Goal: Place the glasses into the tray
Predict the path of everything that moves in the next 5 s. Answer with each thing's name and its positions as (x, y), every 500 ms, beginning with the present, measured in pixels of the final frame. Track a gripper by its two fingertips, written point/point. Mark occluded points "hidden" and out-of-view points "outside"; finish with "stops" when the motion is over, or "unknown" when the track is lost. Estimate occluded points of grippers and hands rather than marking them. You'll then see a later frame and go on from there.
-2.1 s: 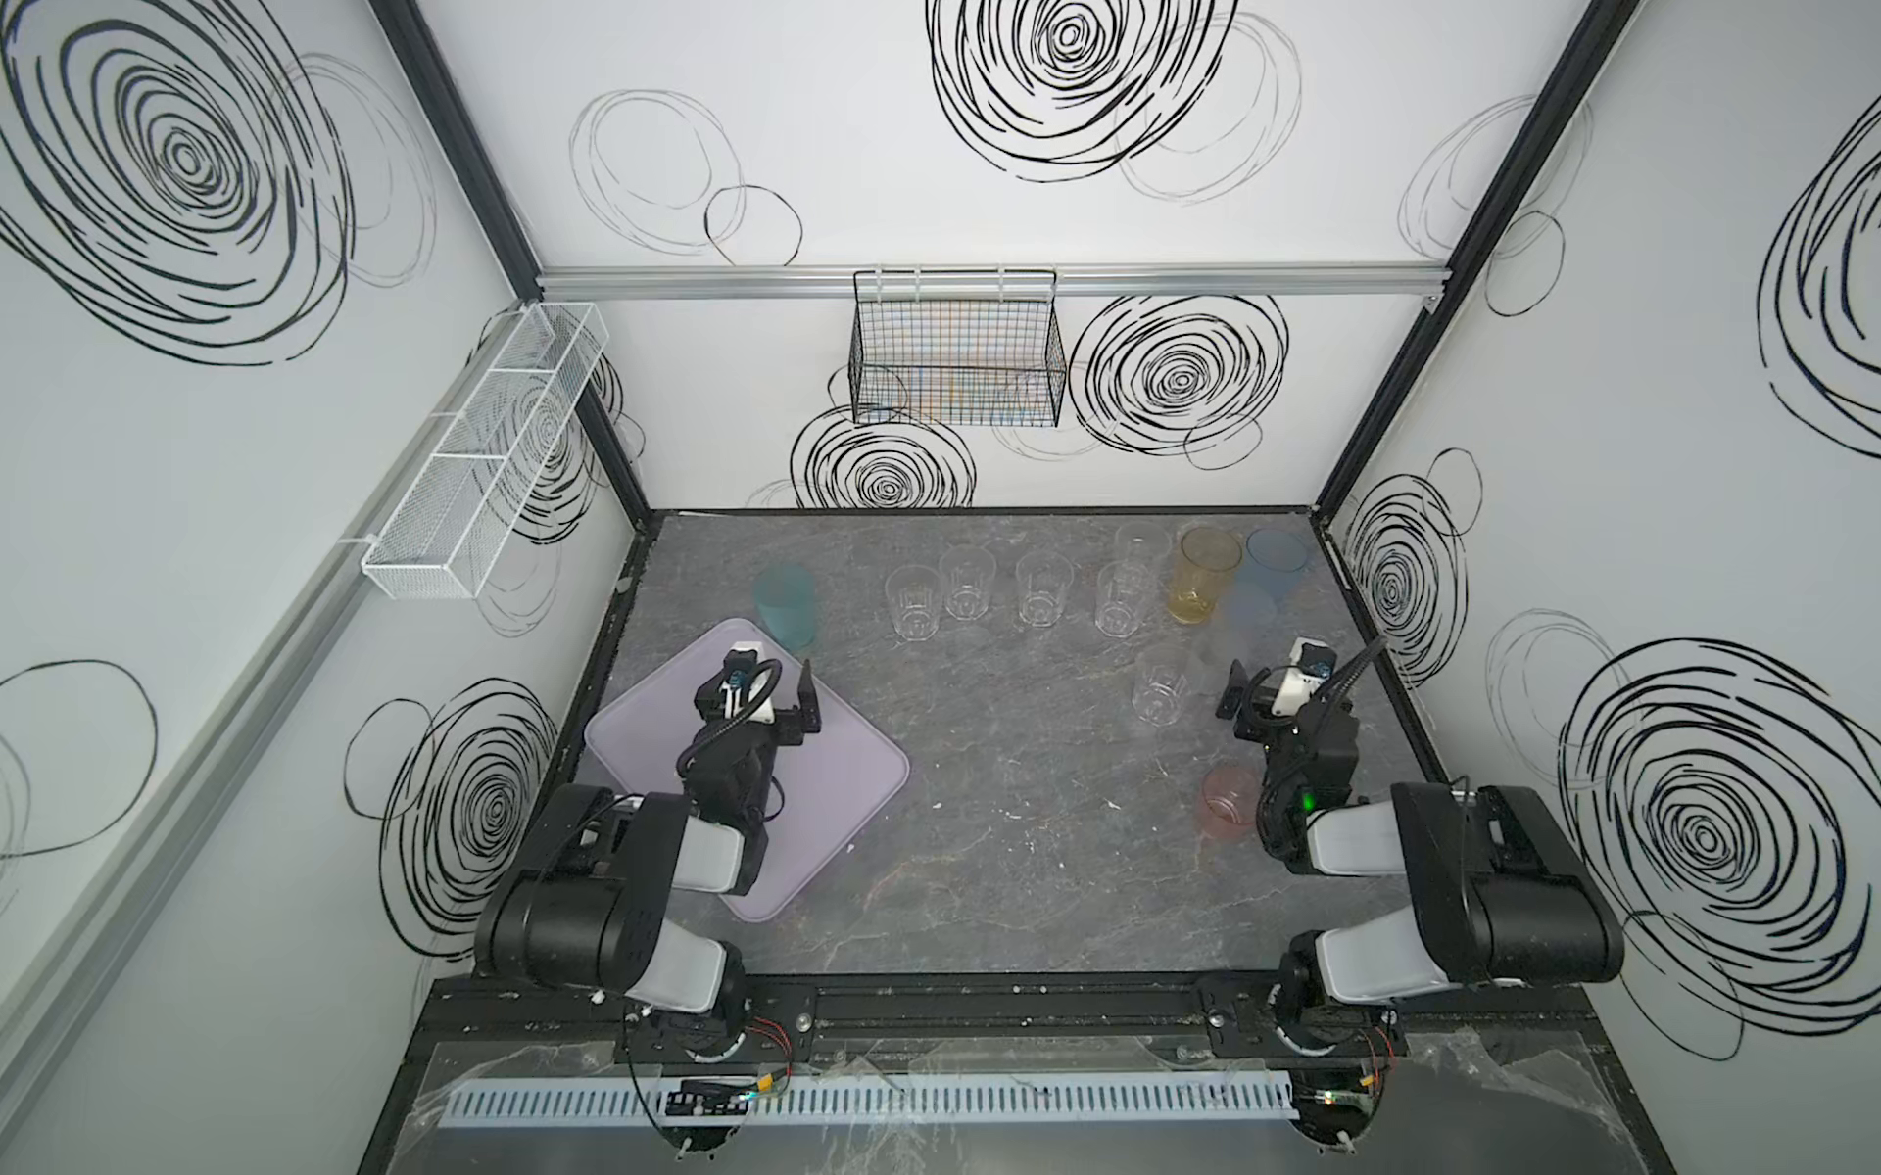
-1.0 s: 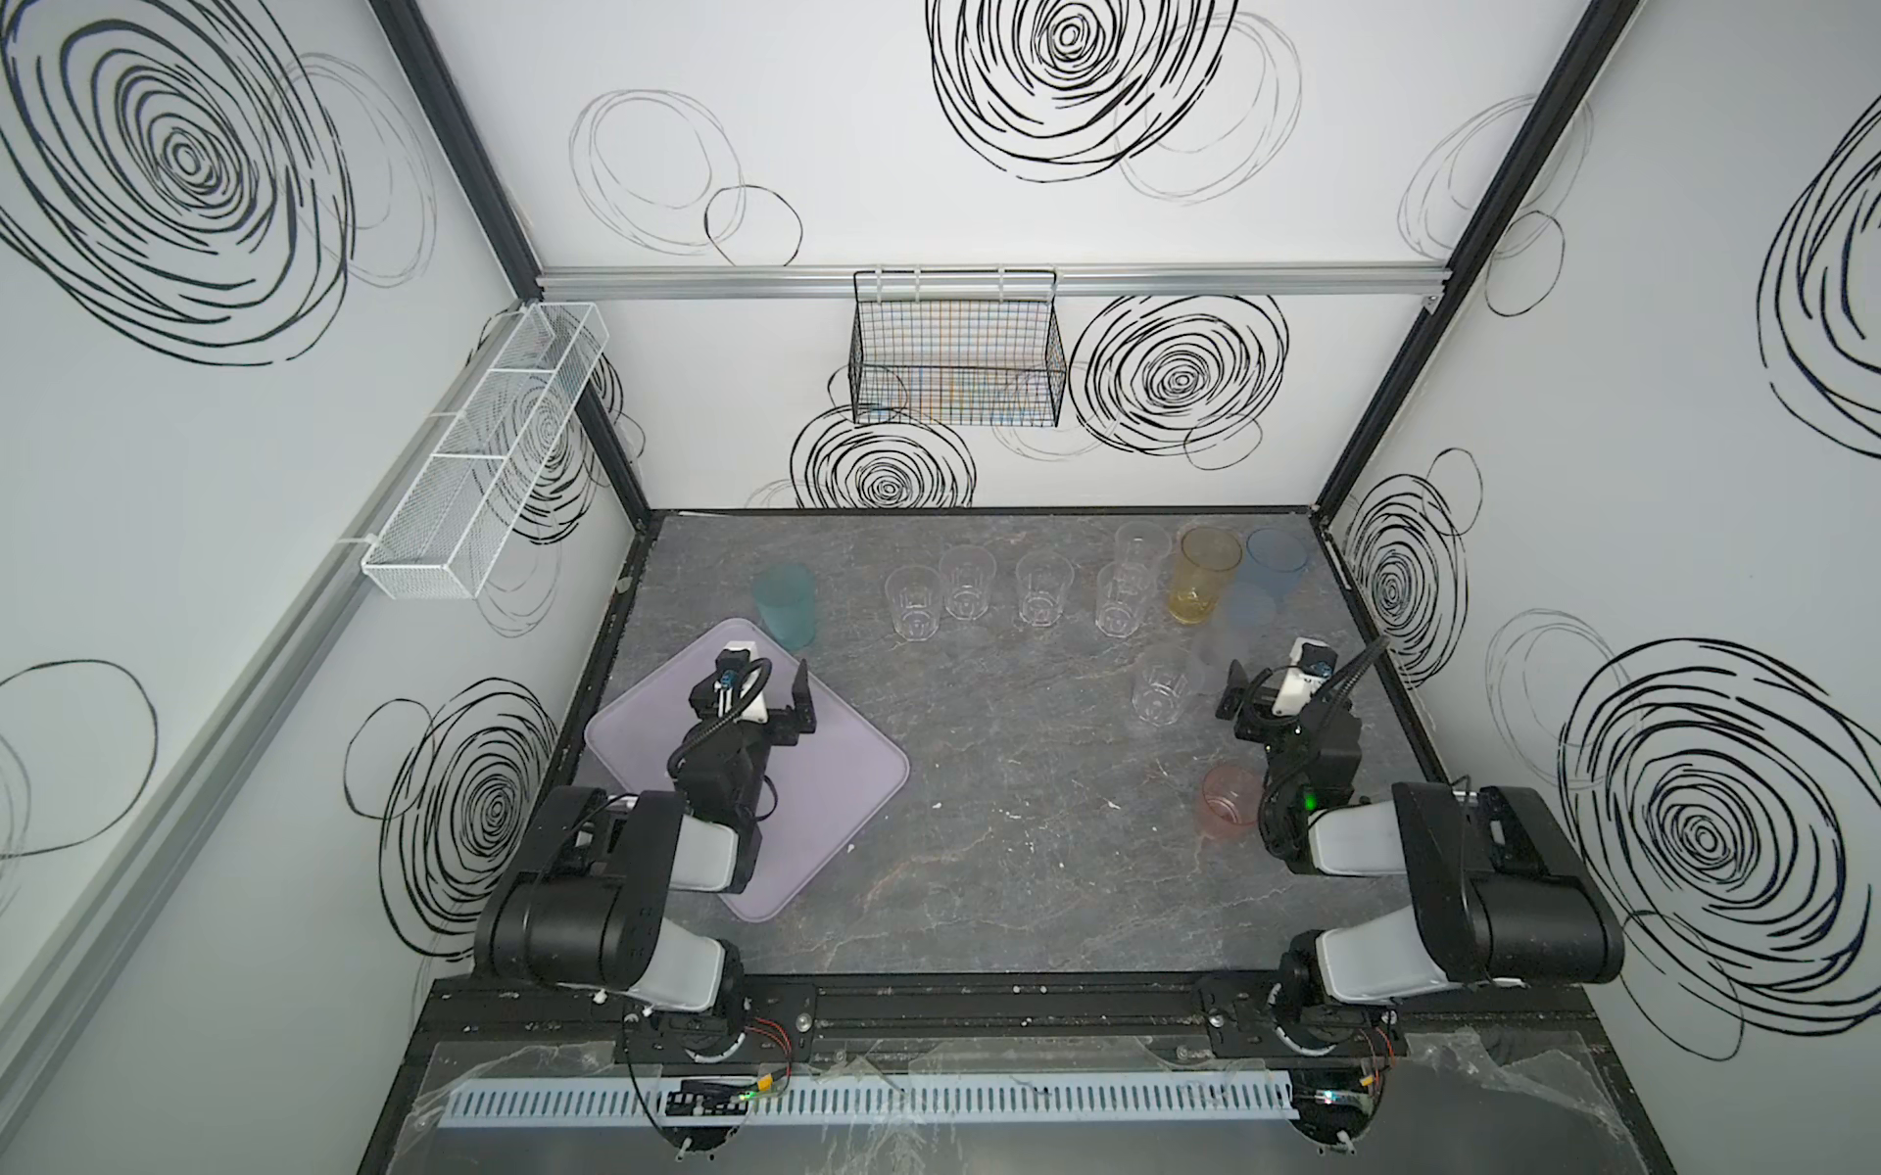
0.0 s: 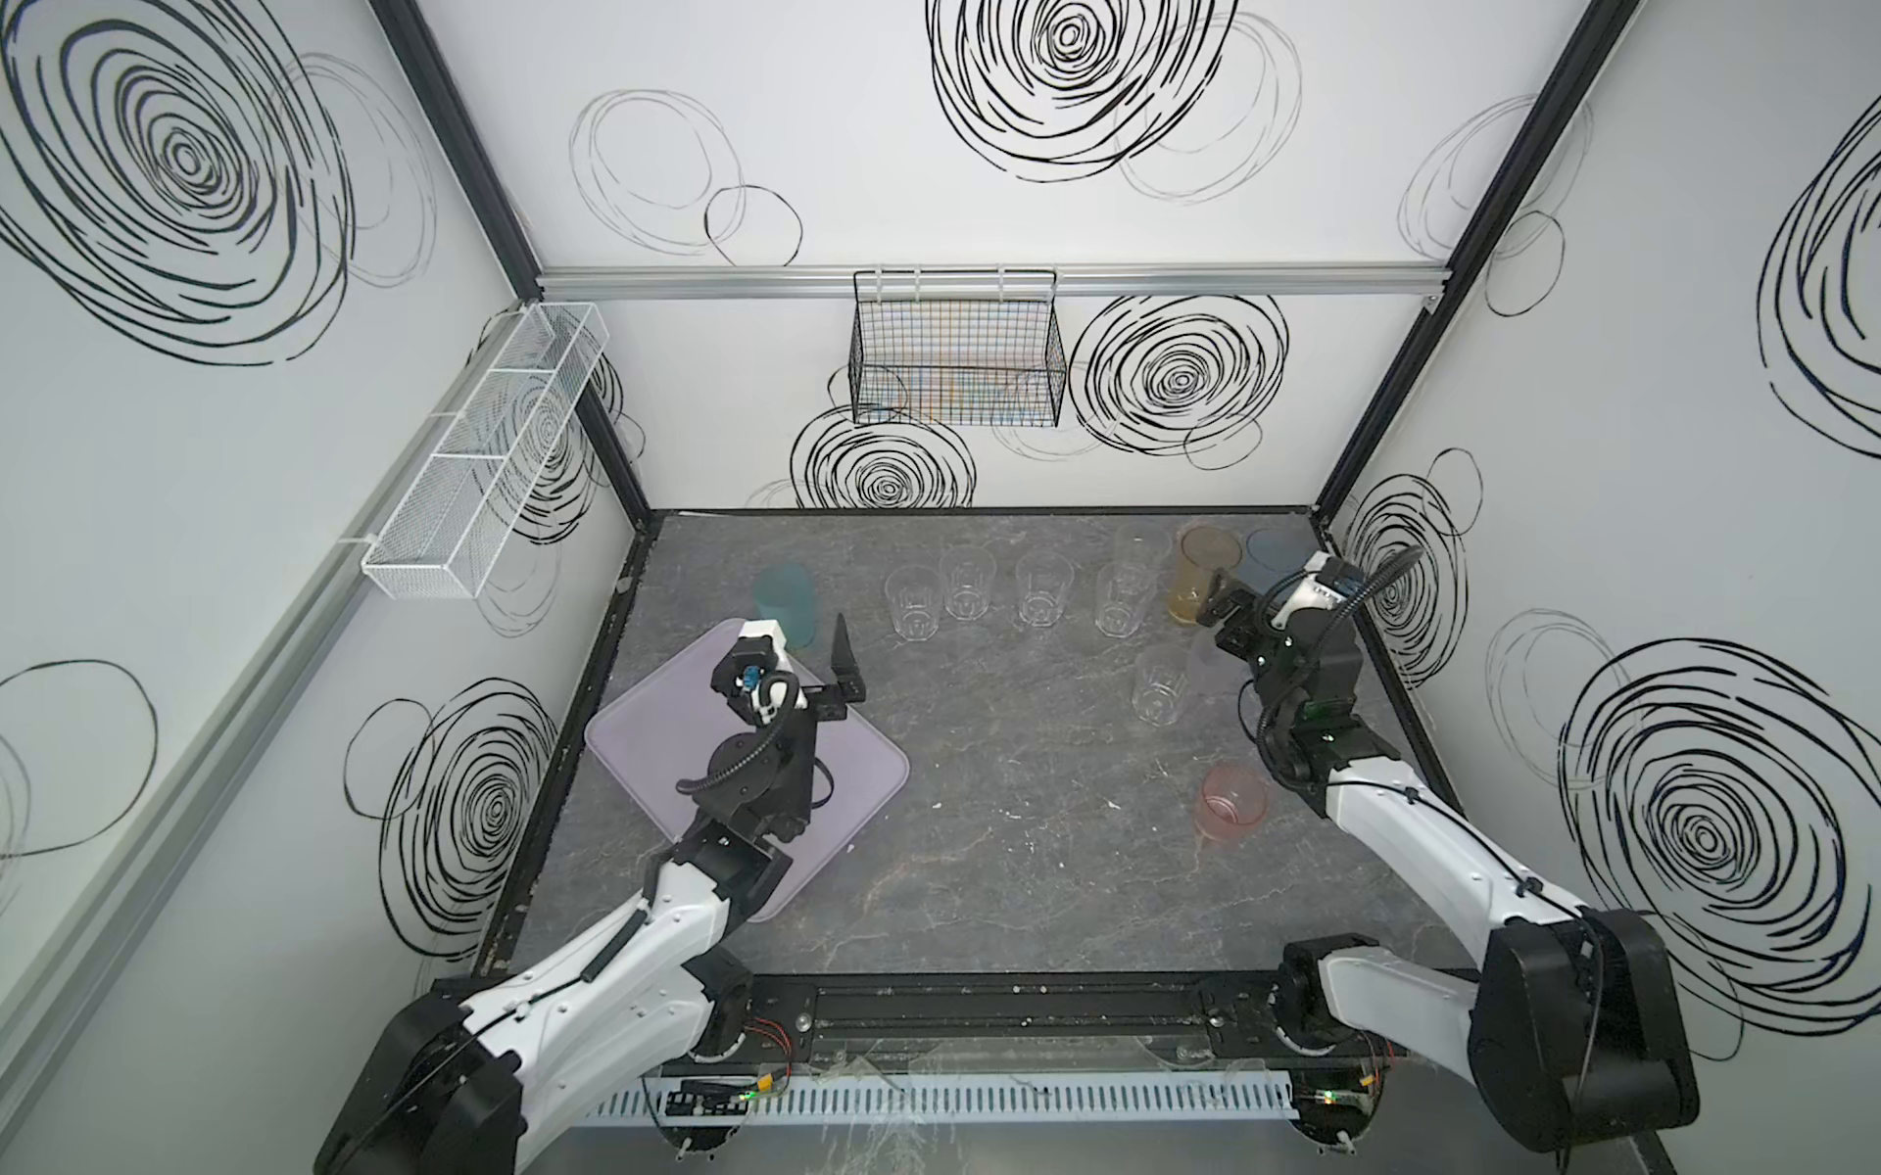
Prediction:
lavender tray: (747, 764) (747, 764) (747, 764) (749, 765) (781, 775) (843, 775) (843, 775) (843, 775) (893, 777) (929, 778) (933, 777)
left gripper: (741, 626)/(841, 611) (770, 626)/(832, 614) (852, 719)/(888, 717) (907, 785)/(925, 803) (979, 754)/(996, 769) (1010, 705)/(1030, 723) (901, 688)/(928, 696) (858, 711)/(885, 717) (845, 704)/(873, 708) (828, 691)/(856, 700) (811, 685)/(836, 708)
right gripper: (1217, 570)/(1276, 582) (1093, 676)/(1129, 676) (1027, 748)/(1054, 739) (989, 778)/(1008, 760) (1020, 766)/(1044, 748) (1042, 764)/(1062, 743) (989, 773)/(1000, 751) (976, 770)/(985, 755) (1030, 748)/(1039, 733) (1070, 739)/(1080, 722) (1063, 753)/(1076, 729)

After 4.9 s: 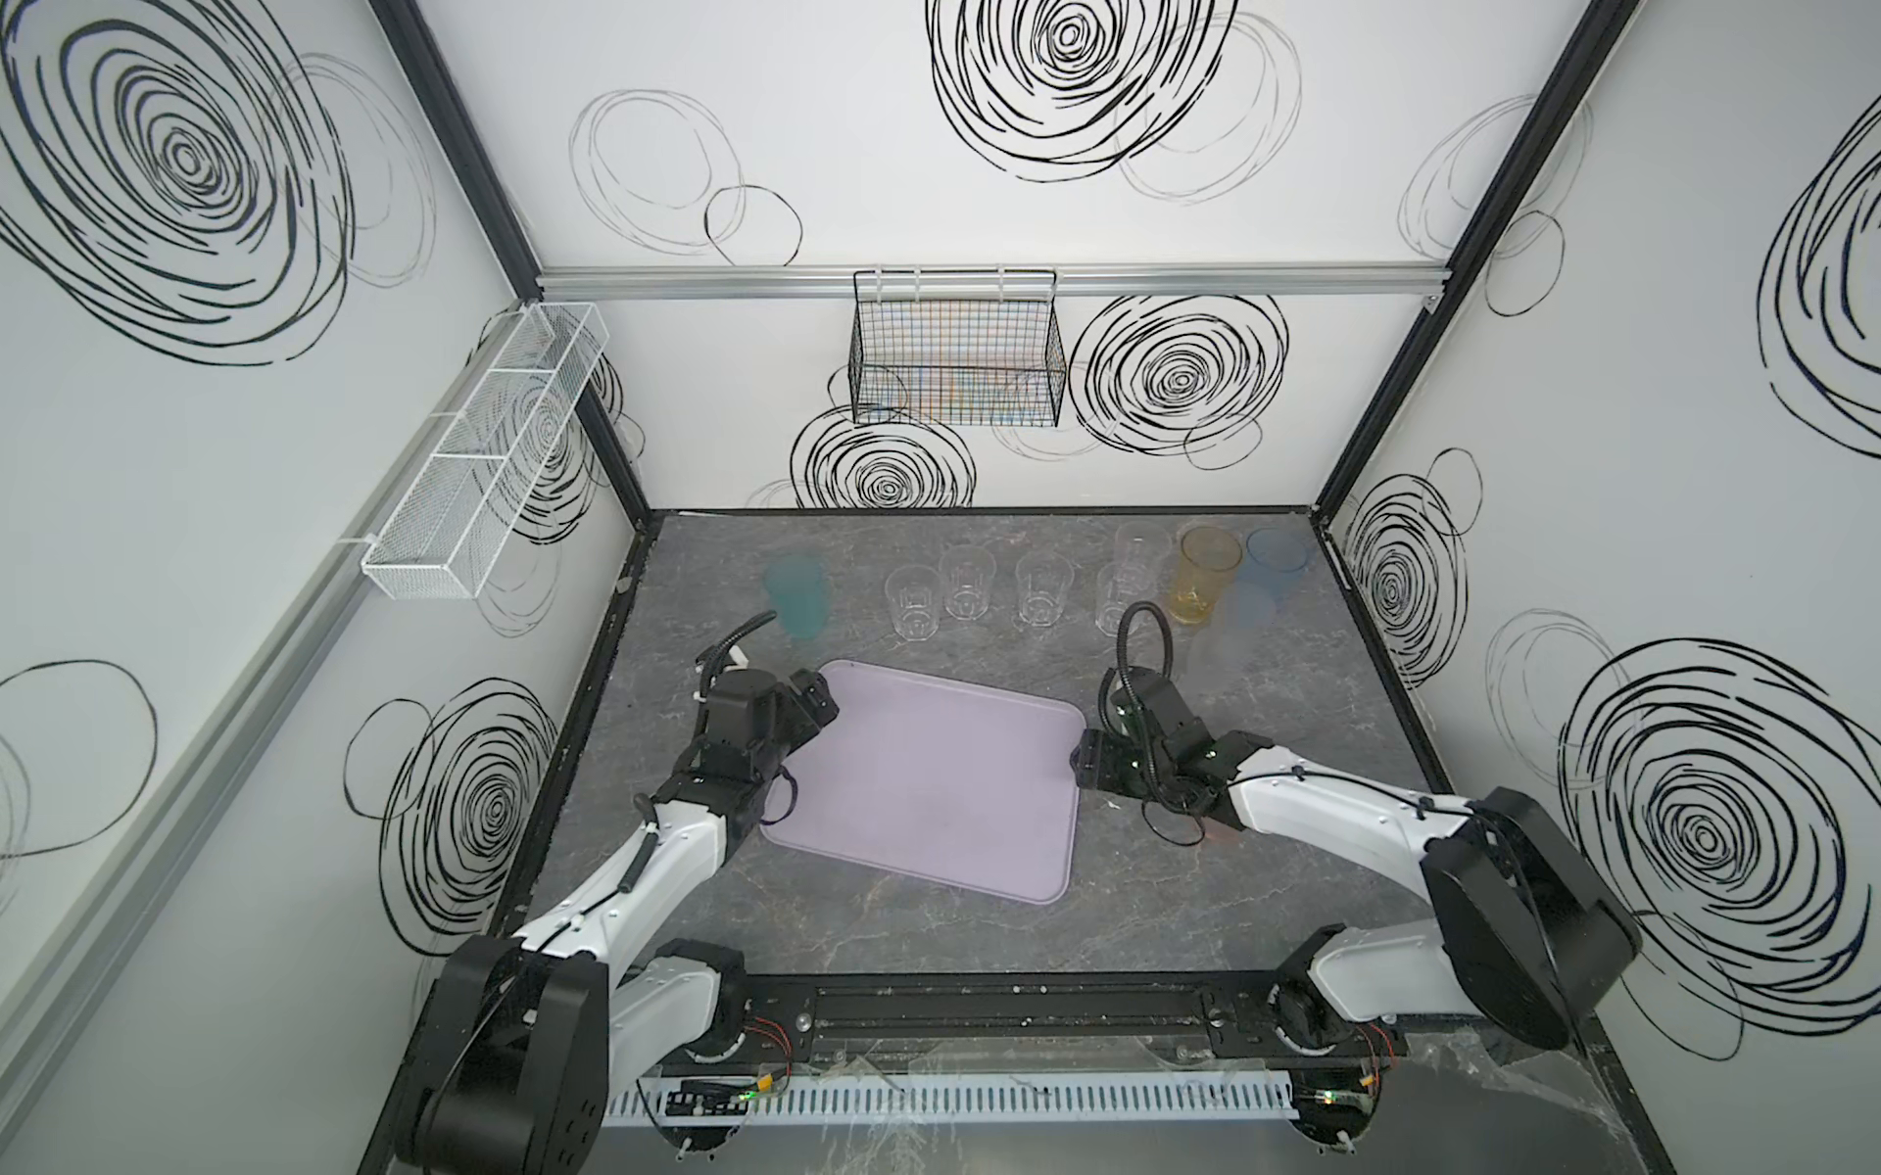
amber glass: (1199, 576) (1199, 576) (1199, 576) (1199, 576) (1199, 576) (1199, 576) (1199, 576) (1199, 564) (1214, 529) (1099, 523) (1002, 635)
left gripper: (808, 670)/(832, 693) (820, 726)/(846, 749) (820, 752)/(846, 770) (827, 694)/(855, 700) (926, 706)/(983, 714) (928, 711)/(991, 720) (910, 712)/(975, 721) (908, 711)/(973, 720) (905, 708)/(967, 717) (788, 637)/(835, 632) (807, 676)/(846, 677)
right gripper: (1070, 761)/(1085, 737) (1043, 731)/(1052, 708) (1035, 699)/(1043, 676) (1069, 662)/(1079, 636) (1195, 544)/(1213, 520) (1215, 542)/(1235, 520) (1211, 558)/(1229, 540) (1214, 555)/(1226, 543) (1228, 529)/(1240, 517) (1120, 532)/(1129, 517) (1018, 625)/(1028, 614)

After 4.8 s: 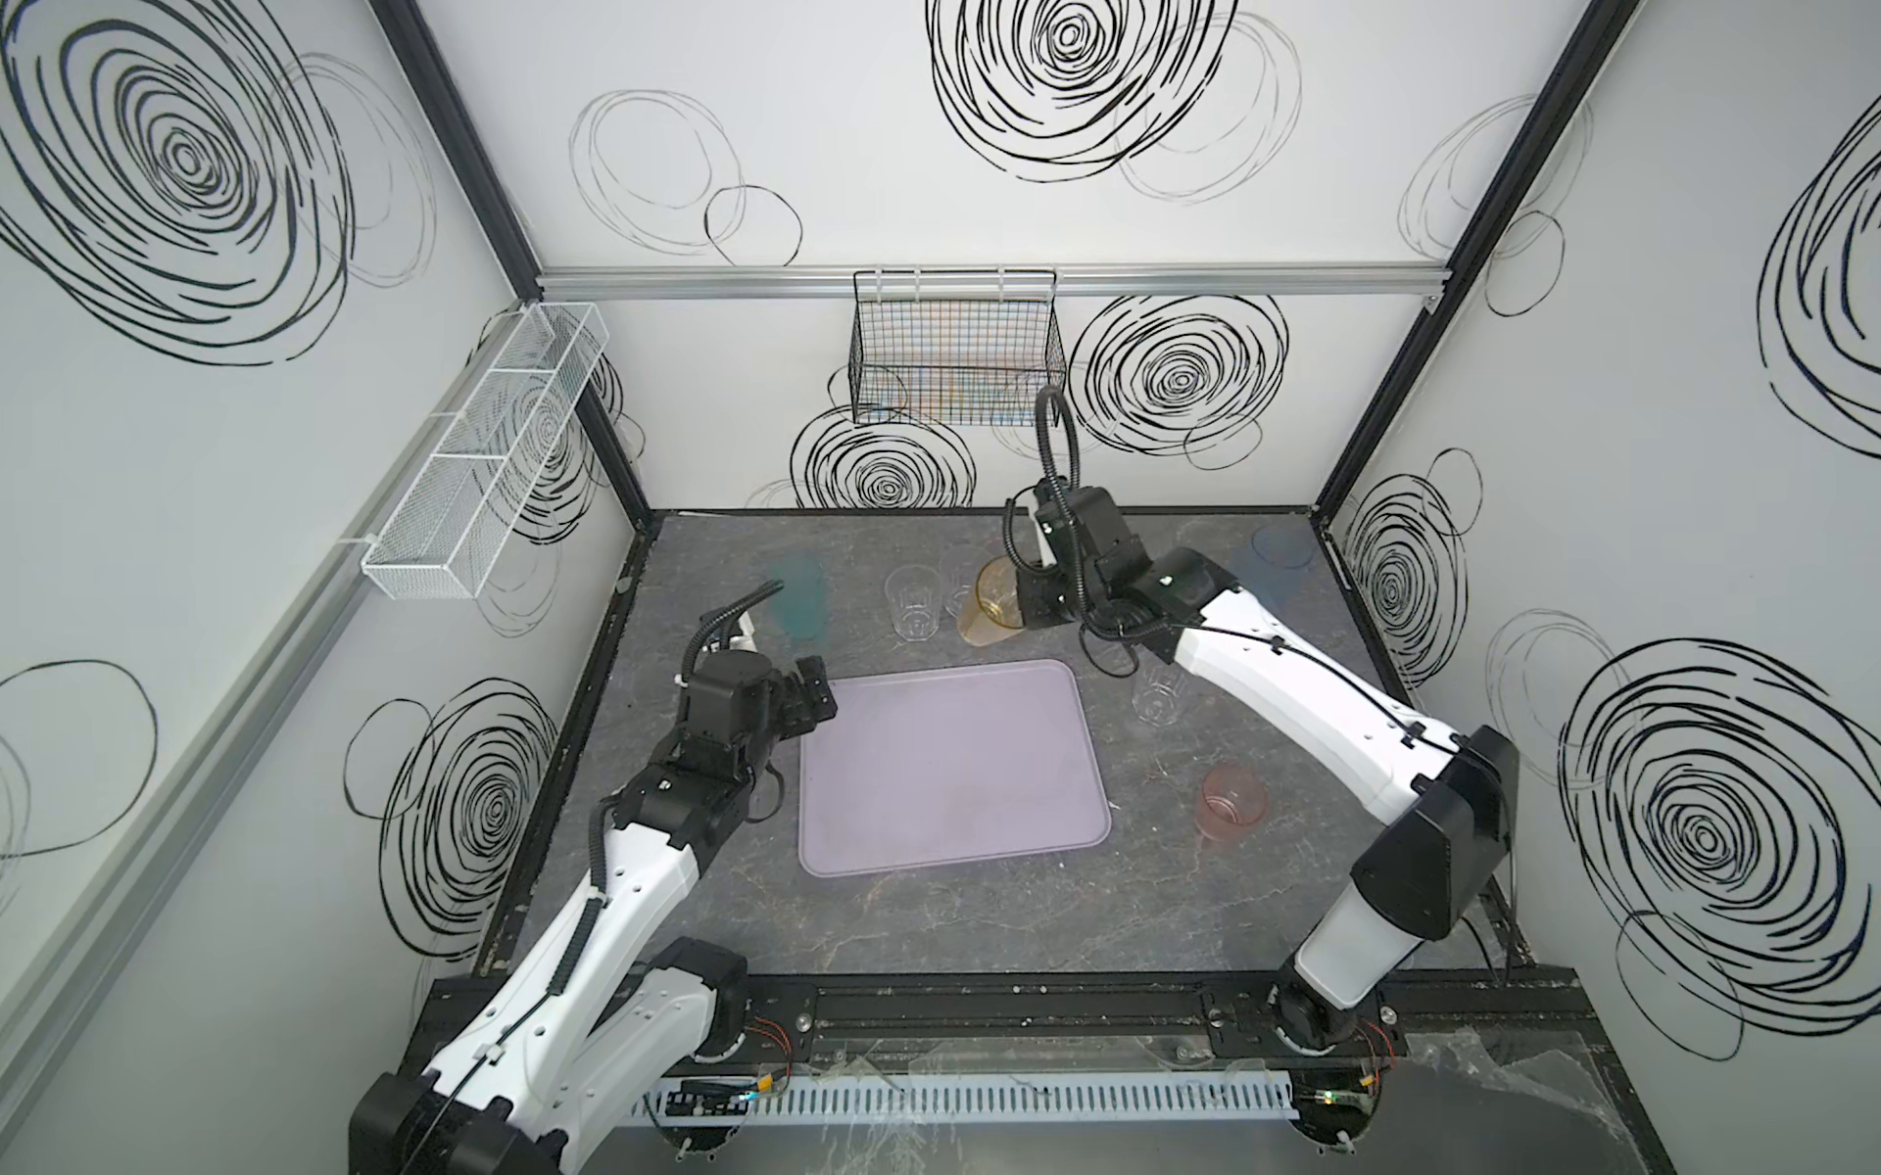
amber glass: (996, 602) (1011, 684) (1055, 669) stops
blue glass: (1267, 576) (1267, 576) (1267, 576) (1267, 576) (1267, 576) (1267, 576) (1267, 576) (1267, 576) (1268, 567) (1274, 537) (1208, 545)
left gripper: (785, 658)/(823, 658) (841, 702)/(882, 705) (903, 725)/(959, 733) (914, 730)/(974, 740) (916, 729)/(978, 740) (991, 700)/(1051, 718) (1078, 695)/(1133, 727) (1114, 700)/(1165, 738) (1118, 700)/(1168, 740) (1110, 696)/(1164, 735) (998, 687)/(1065, 720)
right gripper: (1017, 596)/(1026, 585) (1020, 667)/(1032, 658) (1064, 649)/(1076, 640) (1067, 642)/(1080, 630) (1068, 630)/(1083, 612) (1180, 582)/(1201, 557) (1264, 558)/(1286, 536) (1277, 557)/(1294, 543) (1281, 555)/(1294, 544) (1290, 538)/(1302, 526) (1234, 555)/(1246, 541)

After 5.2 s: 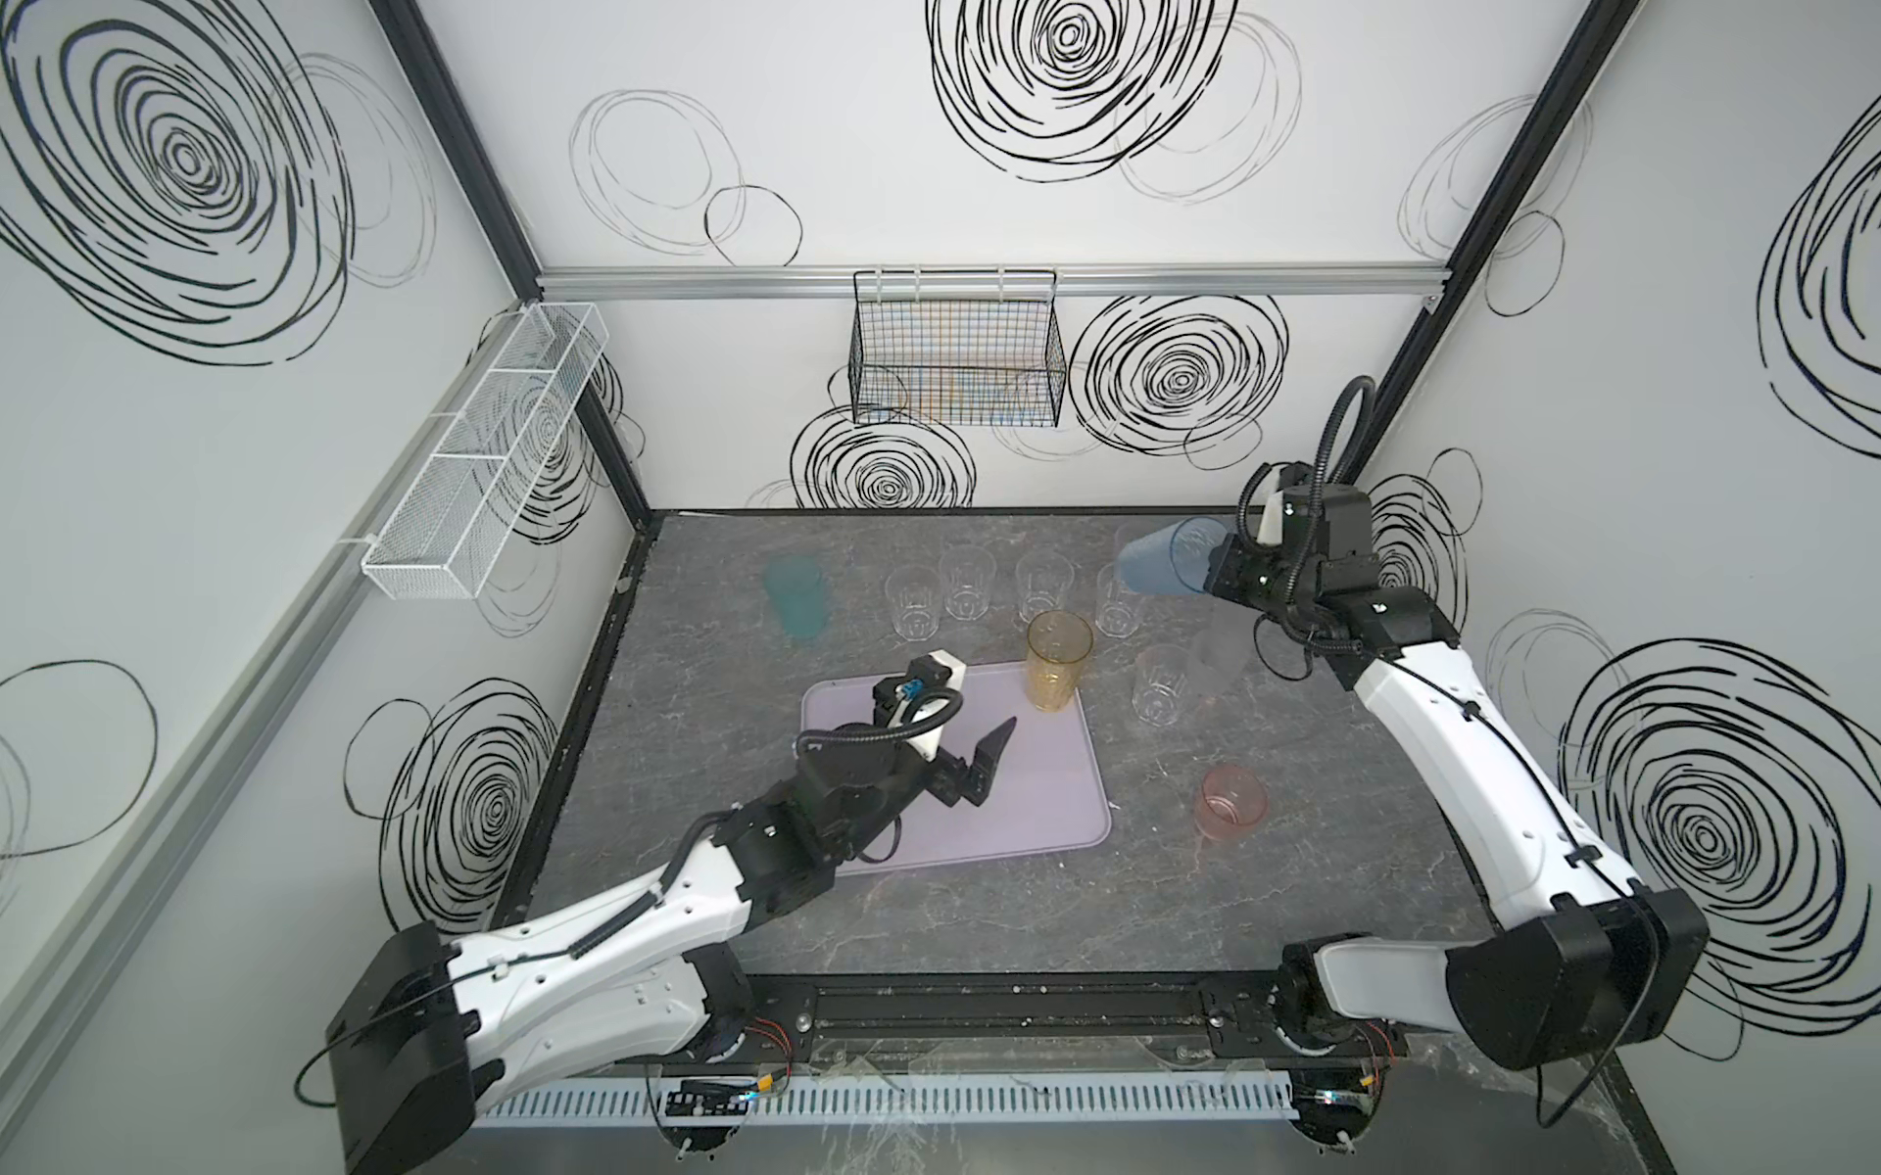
blue glass: (1173, 561) (1117, 652) (1089, 712) (1076, 737) (1076, 731) (1075, 724) (1072, 715) stops
left gripper: (946, 687)/(1017, 717) (888, 726)/(961, 743) (914, 754)/(979, 767) (939, 730)/(980, 739) (987, 680)/(1010, 692) (1005, 670)/(1023, 685) (1022, 673)/(1040, 691) (1018, 675)/(1038, 696) (998, 666)/(1019, 683) (989, 655)/(1009, 668) (996, 650)/(1015, 661)
right gripper: (1205, 573)/(1217, 558) (1152, 649)/(1161, 634) (1112, 701)/(1121, 689) (1090, 722)/(1099, 710) (1090, 716)/(1099, 704) (1090, 710)/(1099, 698) (1086, 700)/(1095, 689) (1078, 689)/(1087, 677) (1080, 674)/(1092, 652) (1101, 647)/(1111, 618) (1112, 632)/(1125, 603)

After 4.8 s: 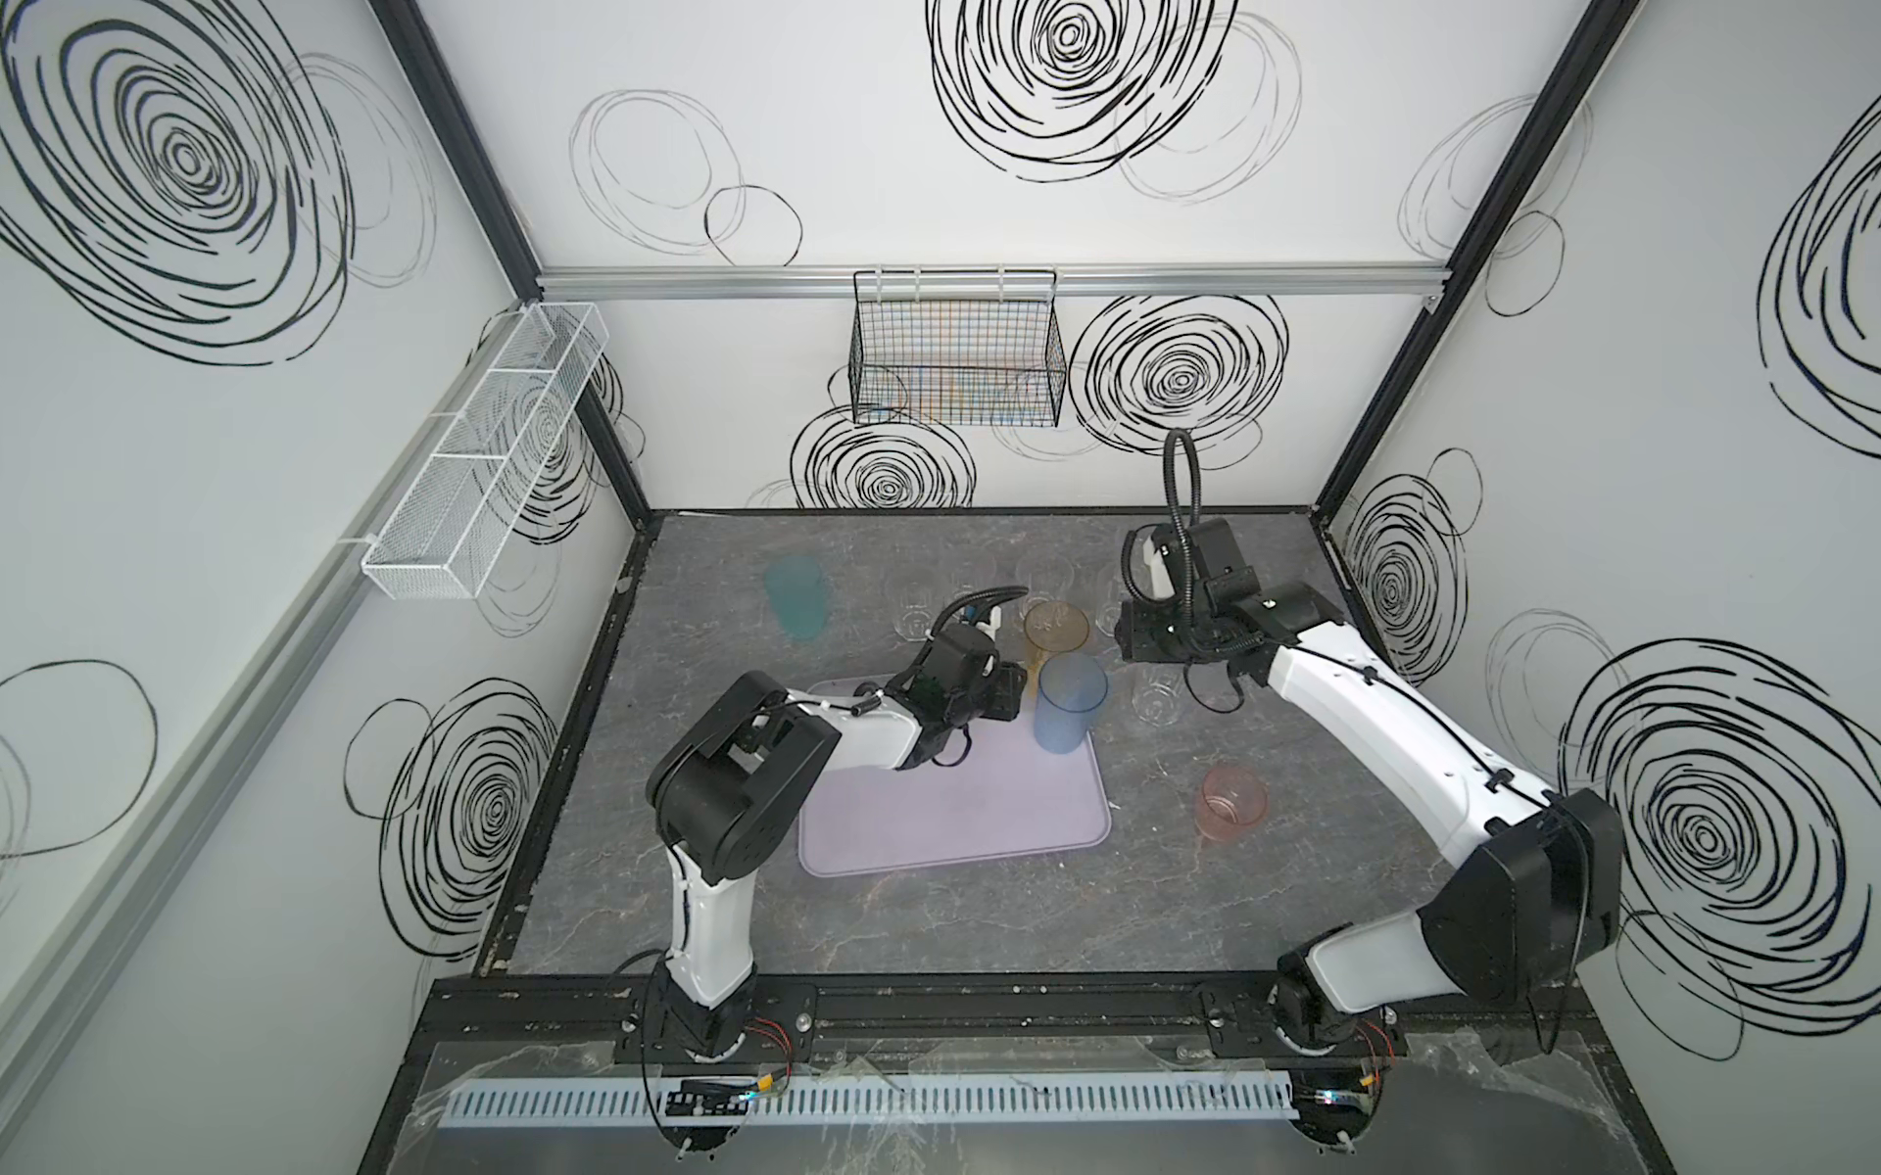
teal glass: (796, 596) (796, 596) (796, 596) (796, 596) (796, 596) (798, 600) (814, 596) (838, 585) (963, 741) (1033, 779) (1076, 777)
left gripper: (1011, 661)/(1029, 676) (965, 627)/(989, 632) (884, 593)/(906, 606) (779, 558)/(794, 593) (782, 565)/(795, 591) (784, 578)/(795, 595) (797, 582)/(809, 595) (817, 582)/(829, 593) (932, 730)/(947, 729) (1006, 765)/(1021, 761) (1053, 762)/(1068, 756)
right gripper: (1117, 637)/(1129, 608) (1102, 621)/(1118, 593) (1072, 616)/(1091, 591) (1032, 620)/(1052, 596) (1038, 623)/(1057, 600) (1042, 629)/(1060, 607) (1051, 627)/(1069, 605) (1064, 620)/(1082, 596) (1113, 596)/(1133, 575) stops

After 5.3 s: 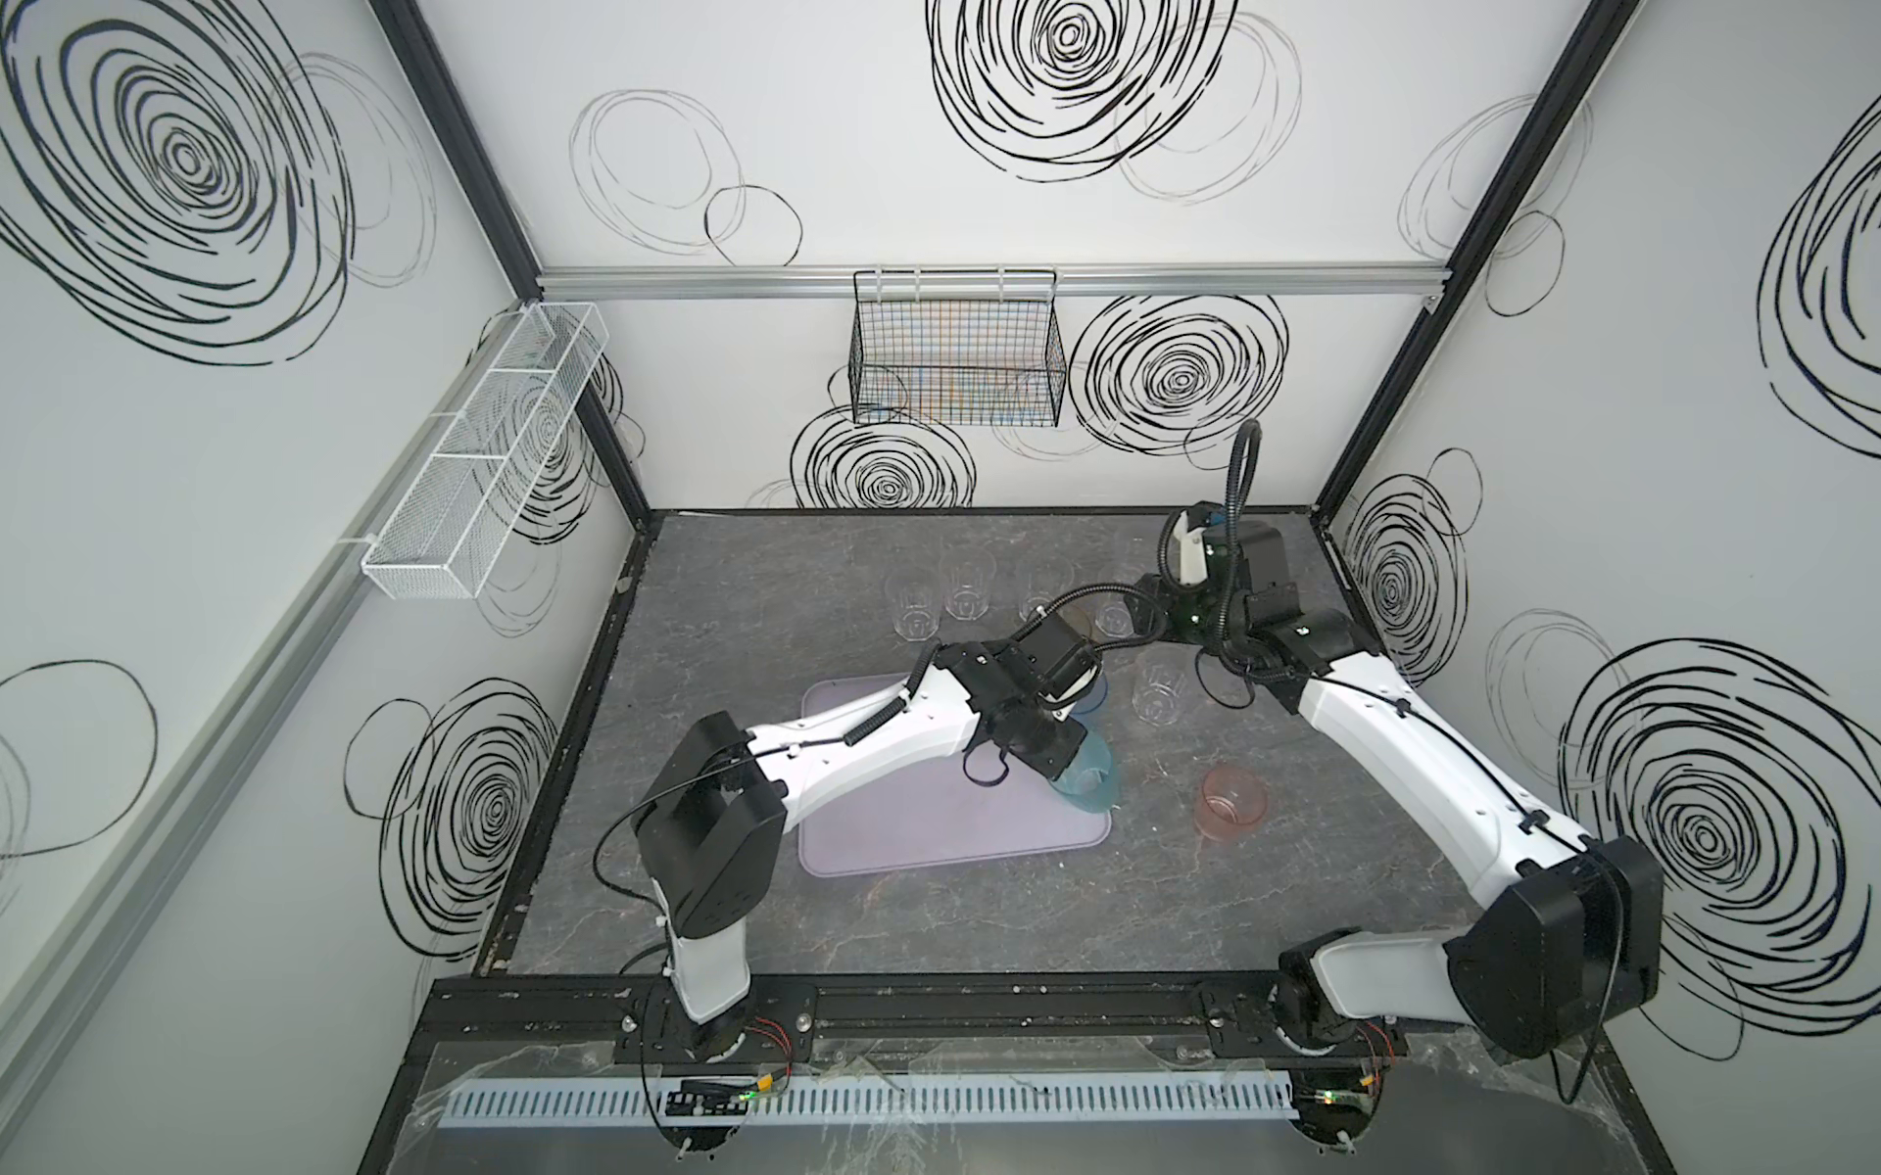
left gripper: (1064, 755)/(1079, 749) (1062, 757)/(1077, 751) (1061, 758)/(1079, 746) (1053, 754)/(1082, 727) (1031, 734)/(1056, 702) (962, 707)/(987, 681) (864, 669)/(892, 657) (839, 670)/(872, 659) (869, 703)/(906, 697) (950, 761)/(988, 759) (1011, 814)/(1043, 808)

